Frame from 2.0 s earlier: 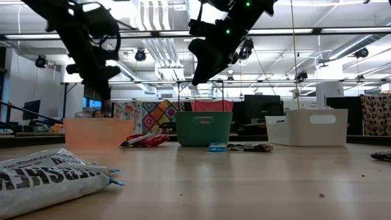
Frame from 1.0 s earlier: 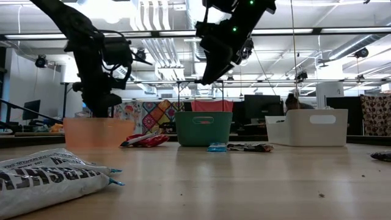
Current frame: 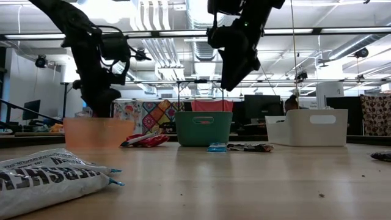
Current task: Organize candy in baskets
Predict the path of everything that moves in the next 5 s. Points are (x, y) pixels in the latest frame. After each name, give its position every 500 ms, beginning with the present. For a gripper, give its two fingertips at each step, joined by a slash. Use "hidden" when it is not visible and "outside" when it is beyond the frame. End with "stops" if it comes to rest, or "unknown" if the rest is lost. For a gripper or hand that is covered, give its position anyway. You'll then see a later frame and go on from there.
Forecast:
brown wrapped candy bar: (385, 156) (385, 156) (385, 156) (385, 156) (385, 156) (385, 156) (385, 156) (386, 150) (374, 124) (261, 43) (208, 13)
robot's left gripper: (100, 117)/(106, 121) (114, 96)/(120, 99) (148, 64)/(149, 58) (149, 56)/(148, 49) (149, 58)/(149, 50) (149, 59)/(149, 51) (149, 59)/(149, 51) (149, 59)/(149, 51) (151, 57)/(150, 49) (153, 50)/(149, 38) (166, 33)/(159, 19)
robot's right gripper: (225, 87)/(229, 89) (250, 85)/(254, 90) (291, 80)/(296, 87) (355, 94)/(360, 98) outside outside outside outside (382, 121)/(383, 122) (251, 40)/(251, 41) (204, 1)/(204, 2)

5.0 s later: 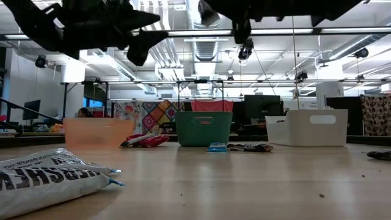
brown wrapped candy bar: (208, 13) (202, 5) (203, 9) (203, 13) (173, 62) (131, 95) hidden hidden hidden hidden hidden
robot's left gripper: (166, 33)/(159, 19) (195, 29)/(186, 13) (206, 13)/(197, 1) (203, 9)/(202, 8) (186, 62)/(186, 61) (116, 102)/(117, 102) (105, 112)/(106, 112) (100, 114)/(105, 115) (81, 105)/(88, 105) (25, 105)/(37, 105) outside
robot's right gripper: (204, 1)/(204, 2) outside outside outside (211, 15)/(213, 25) (211, 21)/(214, 31) (211, 22)/(214, 32) (212, 24)/(214, 35) (215, 33)/(217, 42) (218, 29)/(217, 40) (219, 25)/(218, 37)

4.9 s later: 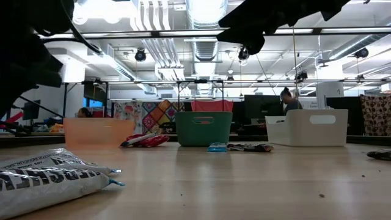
red candy packet: hidden hidden hidden hidden hidden (154, 24) (180, 60) (196, 85) (197, 90) hidden hidden
robot's left gripper: outside outside outside outside (100, 72)/(101, 72) (161, 25)/(161, 24) (190, 65)/(190, 65) (195, 91)/(197, 90) (196, 91)/(199, 90) (188, 69)/(191, 67) (162, 36)/(163, 30)
robot's right gripper: (219, 25)/(217, 37) (220, 24)/(218, 36) (221, 22)/(218, 35) (221, 22)/(218, 35) (225, 22)/(222, 35) (232, 24)/(230, 38) (233, 25)/(231, 40) (233, 25)/(231, 40) (232, 25)/(231, 41) (231, 24)/(232, 41) (233, 72)/(243, 81)

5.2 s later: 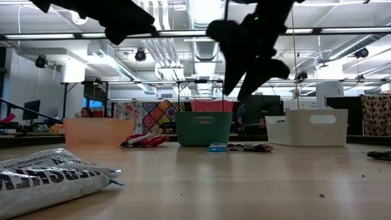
white and blue candy bar: (217, 147) (217, 147) (215, 147) (214, 147) (214, 147) (211, 146) (202, 145) (196, 147) (195, 148) (194, 148) (189, 147)
robot's left gripper: (154, 30)/(153, 23) (148, 32)/(147, 27) (148, 32)/(147, 26) (148, 32)/(147, 26) (148, 32)/(146, 27) (148, 34)/(147, 30) (148, 35)/(147, 30) (147, 38)/(146, 33) stops
robot's right gripper: (227, 94)/(239, 99) (219, 128)/(233, 128) (215, 141)/(229, 140) (205, 135)/(220, 136) (209, 154)/(224, 153) (208, 150)/(214, 150) (199, 133)/(205, 133) (198, 125)/(198, 125) (195, 137)/(204, 134) (191, 149)/(204, 147) (196, 151)/(201, 150)

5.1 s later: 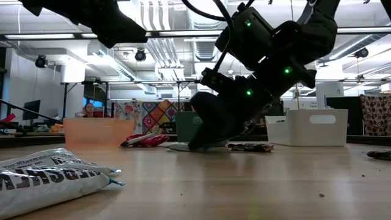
white and blue candy bar: (188, 147) (181, 147) (178, 148) (176, 148) (176, 148) (176, 148) (176, 148) (176, 147) (175, 147) (174, 147) (172, 140)
robot's left gripper: (146, 40)/(145, 35) (146, 40)/(145, 35) (146, 40)/(145, 35) (137, 54)/(134, 50) (145, 95)/(145, 94) (159, 134)/(159, 134) (161, 148)/(161, 148) (156, 151)/(156, 151) (155, 152)/(155, 152) (156, 150)/(156, 150) (162, 128)/(162, 128)
robot's right gripper: (194, 149)/(198, 148) (187, 141)/(187, 141) (183, 125)/(183, 125) (188, 111)/(188, 111) (209, 131)/(209, 131) (203, 117)/(207, 120) (197, 113)/(211, 125) (193, 132)/(208, 142) (186, 139)/(202, 149) (184, 144)/(191, 149) (185, 138)/(186, 139)

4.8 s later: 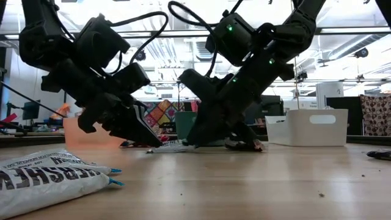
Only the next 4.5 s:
white and blue candy bar: (173, 147) (171, 130) (221, 81) (253, 94) (286, 106) (319, 119) hidden hidden hidden hidden
robot's left gripper: (159, 145)/(159, 145) (159, 101)/(159, 101) (146, 52)/(146, 52) (144, 37)/(144, 37) (144, 43)/(144, 43) (140, 71)/(140, 71) (140, 89)/(140, 89) (138, 88)/(138, 88) (146, 66)/(146, 66) (146, 61)/(146, 61)
robot's right gripper: (187, 143)/(188, 144) (186, 126)/(187, 127) (234, 78)/(235, 79) (294, 78)/(294, 78) (312, 91)/(313, 91) (310, 94)/(314, 92) (302, 91)/(311, 87) (263, 54)/(270, 60) (244, 41)/(250, 51) (239, 102)/(246, 104)

